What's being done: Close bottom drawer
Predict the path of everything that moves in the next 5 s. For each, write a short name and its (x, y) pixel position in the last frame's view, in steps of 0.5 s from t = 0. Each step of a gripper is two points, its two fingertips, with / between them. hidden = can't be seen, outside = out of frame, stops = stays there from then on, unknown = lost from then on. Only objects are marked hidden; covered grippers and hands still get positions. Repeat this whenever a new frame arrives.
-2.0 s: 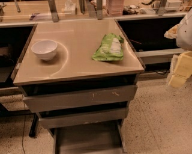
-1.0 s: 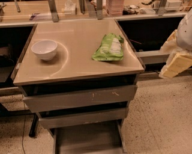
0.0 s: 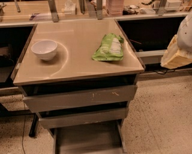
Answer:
robot gripper with yellow fingers: (161, 66)/(161, 62) (160, 90)/(160, 86) (153, 119)/(152, 115) (148, 135)/(147, 131) outside outside outside outside outside outside outside

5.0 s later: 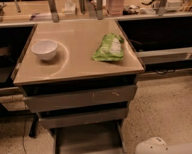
gray bottom drawer: (88, 141) (88, 141) (88, 141) (88, 141) (88, 141) (88, 140) (88, 137) (88, 136) (87, 134) (87, 131) (86, 127)
robot gripper with yellow fingers: outside outside outside outside outside outside outside outside (108, 153)/(109, 152) (109, 148)/(109, 146) (109, 141)/(110, 139)

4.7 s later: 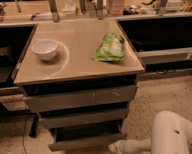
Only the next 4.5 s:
gray bottom drawer: (86, 129) (86, 126) (85, 124) stops
robot gripper with yellow fingers: (109, 147)/(109, 145) (110, 138)/(110, 136) (109, 133)/(110, 131) (109, 130)/(110, 128) (109, 130)/(110, 128) (115, 126)/(116, 124) (121, 122)/(122, 120) (124, 119)/(125, 117) outside outside

